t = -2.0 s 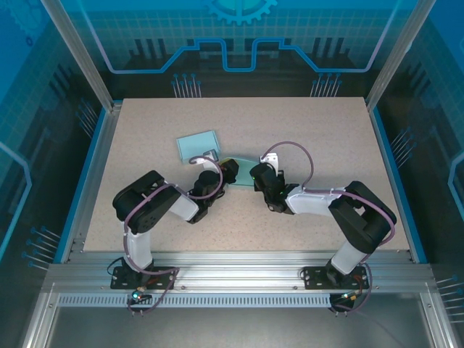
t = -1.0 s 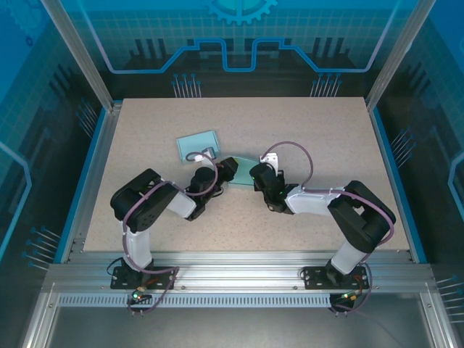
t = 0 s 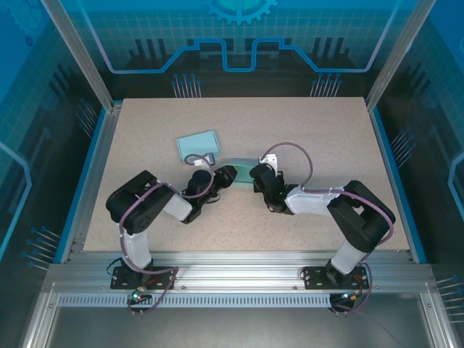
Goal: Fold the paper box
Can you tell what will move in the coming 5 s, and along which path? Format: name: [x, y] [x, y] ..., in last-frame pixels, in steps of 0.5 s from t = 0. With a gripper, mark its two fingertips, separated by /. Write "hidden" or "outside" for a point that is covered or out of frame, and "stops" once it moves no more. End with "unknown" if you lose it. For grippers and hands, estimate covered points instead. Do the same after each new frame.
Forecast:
light blue paper box: [241, 173] [238, 177] [233, 182] [233, 189] [234, 194] [235, 194] [236, 194] [238, 194] [239, 195] [240, 194] [247, 188]
robot's left gripper: [231, 169]/[236, 167] [223, 180]/[238, 177] [214, 188]/[230, 185] [198, 186]/[218, 184] [191, 179]/[210, 175] [190, 169]/[211, 163] [197, 177]/[222, 176] [203, 187]/[227, 187] [201, 203]/[221, 202] [203, 199]/[223, 198] [221, 174]/[239, 172]
robot's right gripper: [264, 174]/[264, 174] [257, 181]/[258, 181] [252, 184]/[253, 183] [250, 186]/[252, 185] [246, 194]/[261, 189] [249, 204]/[273, 193] [256, 166]/[282, 162] [245, 181]/[260, 178] [248, 195]/[260, 193] [248, 193]/[266, 189] [248, 198]/[268, 184]

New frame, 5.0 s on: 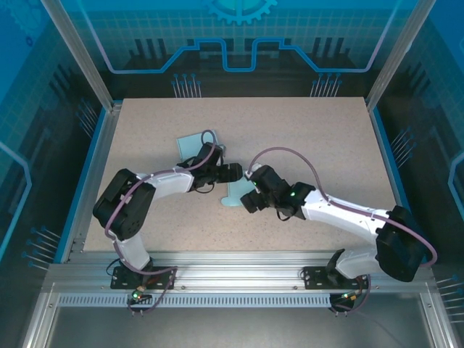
robot's left gripper: [221, 175]/[239, 173] [201, 166]/[222, 161] [184, 168]/[207, 162] [174, 165]/[198, 158] [175, 164]/[199, 158] [179, 174]/[201, 166] [182, 167]/[203, 162] [198, 158]/[216, 161] [197, 154]/[213, 164] [200, 161]/[214, 174] [208, 173]/[217, 185]
robot's right gripper: [247, 197]/[267, 184] [250, 213]/[262, 194] [249, 202]/[253, 193] [248, 190]/[248, 189] [249, 187]/[249, 186] [248, 184]/[249, 180] [245, 185]/[248, 173] [241, 181]/[247, 165] [251, 172]/[269, 149] [276, 178]/[301, 164] [267, 186]/[290, 173]

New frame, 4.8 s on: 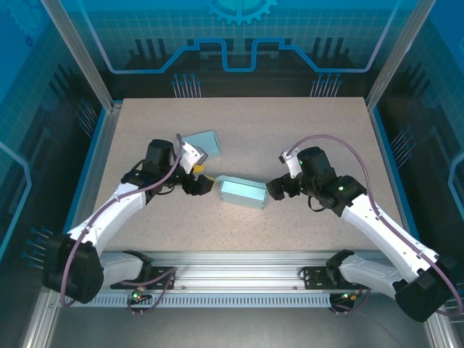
light blue paper box: [244, 193] [244, 193] [244, 193] [244, 193] [244, 193] [243, 193] [243, 192] [246, 190] [251, 187] stops
robot's left gripper: [204, 169]/[215, 181] [210, 174]/[218, 184] [217, 173]/[222, 181] [218, 175]/[222, 183] [218, 177]/[221, 183] [219, 175]/[221, 180] [219, 176]/[221, 179] [222, 177]/[222, 177] [229, 176]/[230, 176] stops
robot's right gripper: [271, 183]/[295, 170] [267, 192]/[286, 181] [263, 189]/[277, 182] [265, 190]/[278, 183] [266, 192]/[277, 186] [266, 193]/[276, 188] [268, 192]/[274, 189] [271, 191]/[272, 190] [276, 183]/[276, 183] stops

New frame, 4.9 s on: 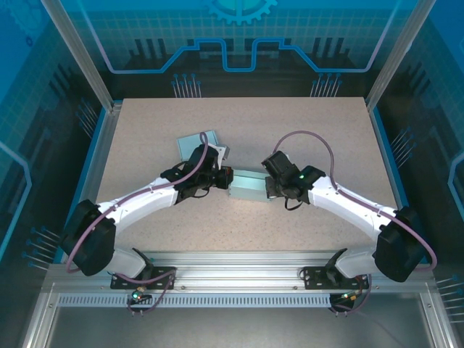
robot's left gripper: [232, 175]/[232, 175] [232, 176]/[232, 176] [232, 176]/[232, 176] [232, 177]/[232, 177] [231, 176]/[231, 176] [231, 177]/[231, 177] [231, 178]/[231, 178] [229, 180]/[232, 181] [221, 179]/[239, 182] [217, 177]/[233, 173] [222, 184]/[232, 180]

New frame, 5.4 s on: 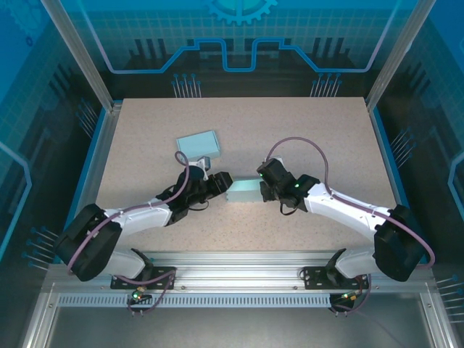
robot's right gripper: [269, 186]/[271, 186] [261, 190]/[277, 188] [259, 178]/[282, 180] [263, 181]/[281, 187] [263, 184]/[275, 188] [266, 184]/[275, 187] [267, 183]/[276, 187] [267, 184]/[284, 190] [273, 182]/[288, 189] [272, 183]/[281, 189] [274, 185]/[277, 188]

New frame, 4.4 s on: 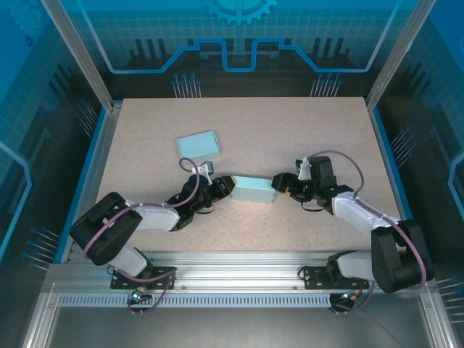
light blue paper box: [253, 189] [254, 189] [254, 188] [253, 189] [253, 189] [254, 189] [253, 188] [250, 178] [245, 161] stops
robot's left gripper: [230, 184]/[233, 182] [230, 183]/[233, 182] [230, 183]/[232, 181] [230, 183]/[232, 181] [229, 183]/[232, 181] [230, 182]/[232, 181] [229, 182]/[232, 181] [199, 193]/[211, 187] [160, 190]/[177, 183] stops
robot's right gripper: [272, 183]/[283, 189] [273, 185]/[277, 187] [275, 183]/[277, 185] [276, 181]/[289, 185] [253, 191]/[270, 171] [248, 193]/[256, 172] [252, 193]/[256, 181] [252, 187]/[254, 177] [246, 165]/[248, 156] [245, 169]/[248, 155] [248, 177]/[260, 155]

